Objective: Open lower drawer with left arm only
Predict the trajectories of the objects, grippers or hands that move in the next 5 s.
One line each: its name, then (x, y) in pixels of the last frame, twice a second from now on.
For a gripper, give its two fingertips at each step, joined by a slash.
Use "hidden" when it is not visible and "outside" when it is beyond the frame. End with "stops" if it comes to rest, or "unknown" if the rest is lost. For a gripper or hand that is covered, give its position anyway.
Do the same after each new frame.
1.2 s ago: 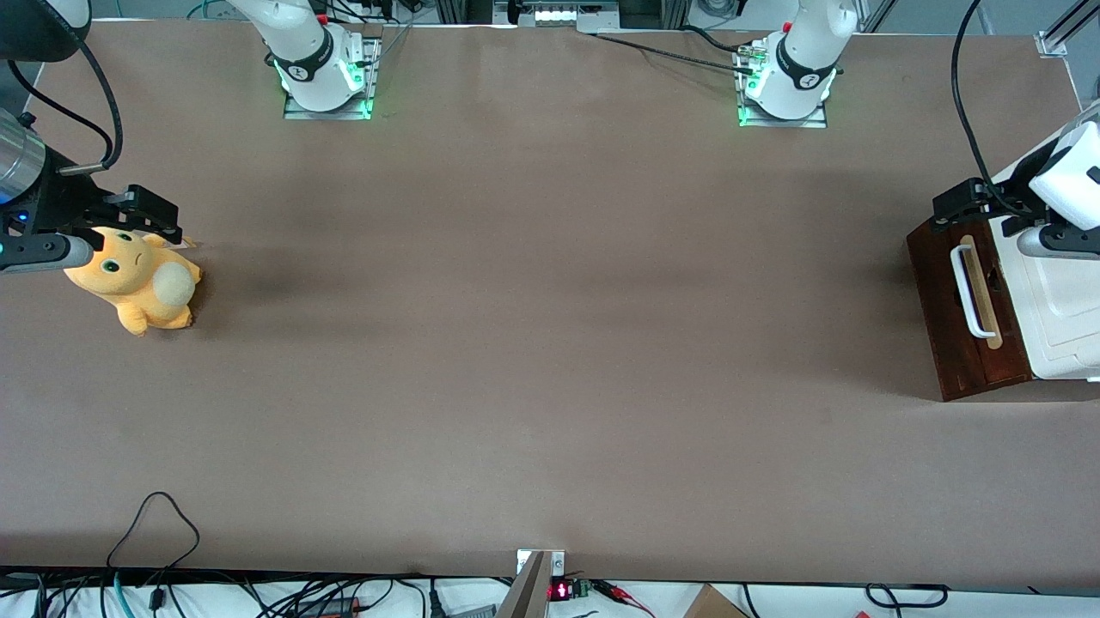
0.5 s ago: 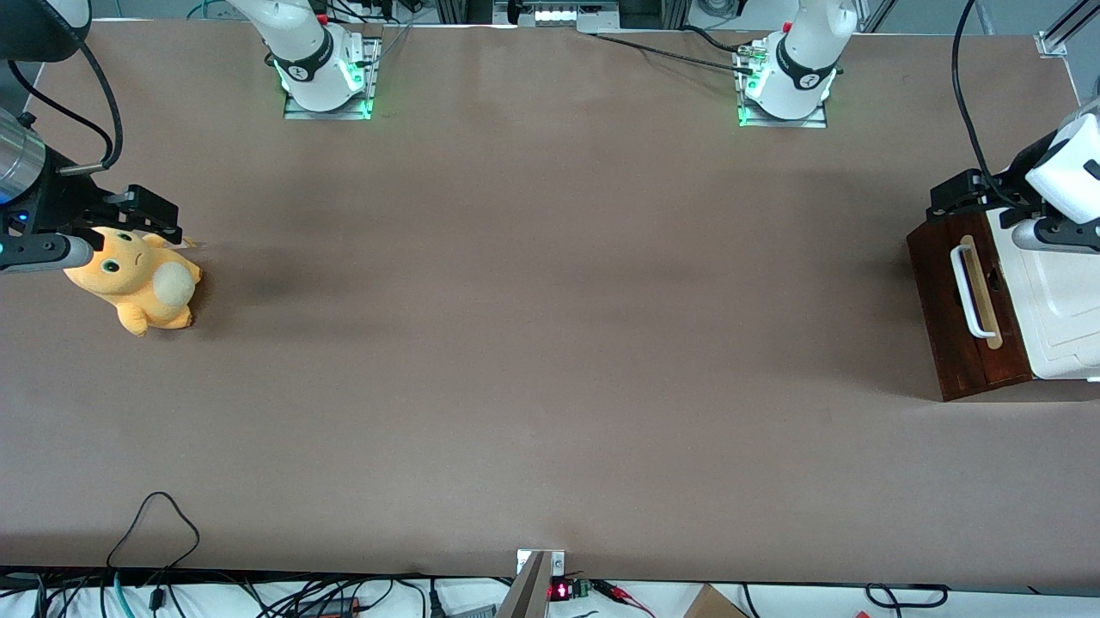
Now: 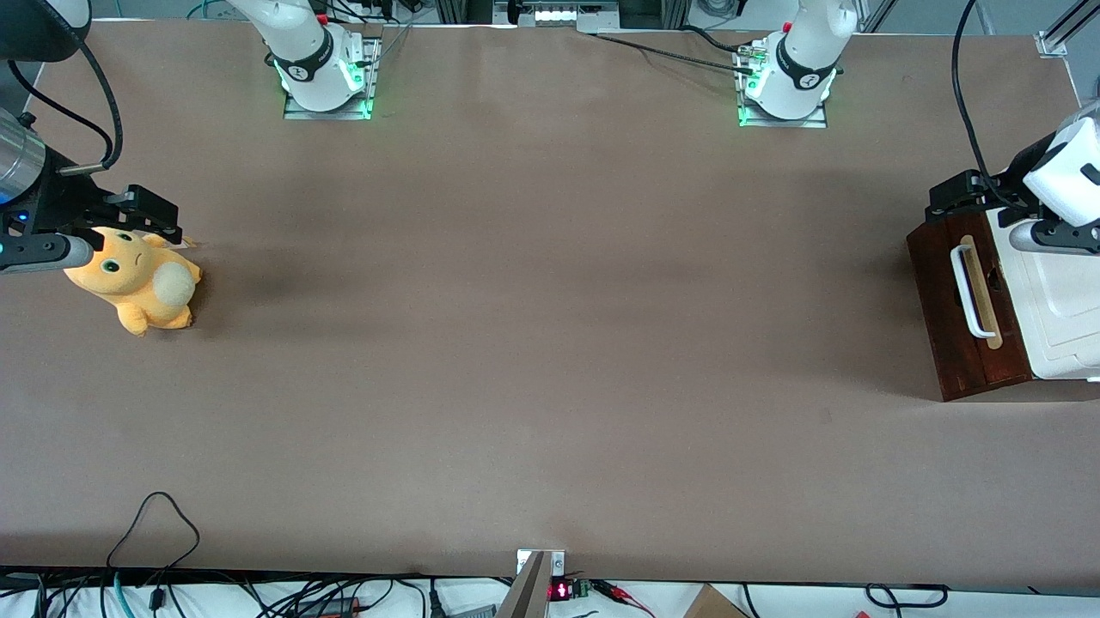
gripper: (930, 217)/(998, 221) (947, 228)/(1027, 227) (934, 243)/(1010, 226) (911, 262)/(961, 244) (932, 275)/(971, 262) (945, 276)/(983, 265) (941, 274)/(974, 260) (951, 281)/(980, 268) (965, 283)/(984, 274) (968, 285)/(984, 278) (974, 285)/(987, 279)

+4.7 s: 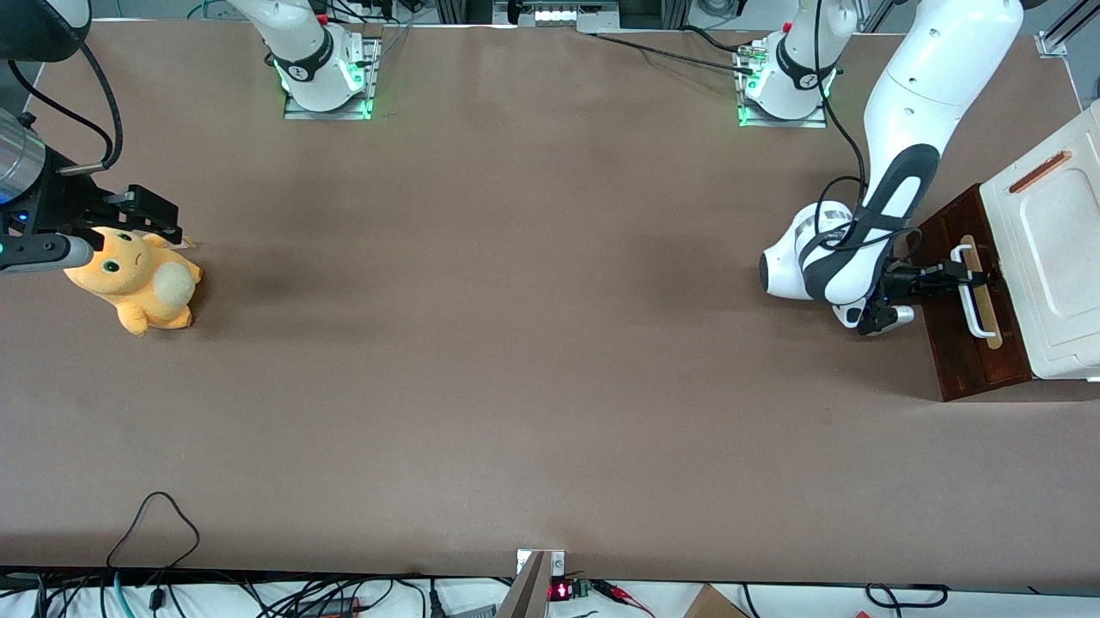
wooden drawer with white handle: (1029, 290) (1029, 290) (1029, 290) (1020, 290) (995, 291) (969, 291) (956, 292) stops
gripper: (972, 286)/(988, 278) (975, 285)/(987, 279) (979, 284)/(985, 280) (969, 285)/(976, 282) (929, 289)/(936, 286) (903, 290)/(909, 287) (892, 295)/(913, 284) (857, 290)/(901, 275) (845, 261)/(913, 248) (898, 230)/(971, 226) (911, 228)/(984, 230)

